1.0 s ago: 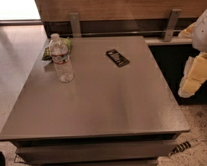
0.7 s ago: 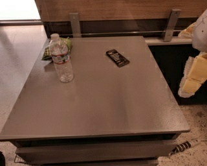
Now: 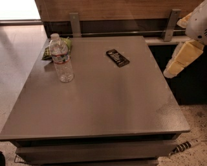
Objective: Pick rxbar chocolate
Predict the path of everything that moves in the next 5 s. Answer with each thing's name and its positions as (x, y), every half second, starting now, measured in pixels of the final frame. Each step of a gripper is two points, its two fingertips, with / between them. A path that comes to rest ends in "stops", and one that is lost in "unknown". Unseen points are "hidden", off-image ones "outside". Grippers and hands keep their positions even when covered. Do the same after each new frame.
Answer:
robot gripper: (168, 75)/(178, 23) (147, 70)/(166, 31) (127, 65)/(154, 39) (123, 59)/(153, 37) (119, 54)/(151, 35) (116, 52)/(148, 36) (113, 52)/(142, 40) (110, 54)/(137, 44) (107, 57)/(132, 48) (106, 63)/(130, 53) (106, 65)/(130, 55)

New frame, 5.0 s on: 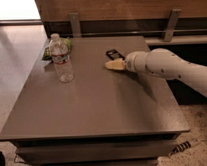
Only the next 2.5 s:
black chocolate RXBAR: (118, 58) (118, 58) (118, 58) (120, 56) (123, 54) (125, 52)
robot gripper: (106, 65)/(130, 55) (110, 62)/(127, 55) (114, 59)/(125, 54) (117, 57)/(127, 52) (120, 55)/(129, 50) (122, 53)/(131, 49)

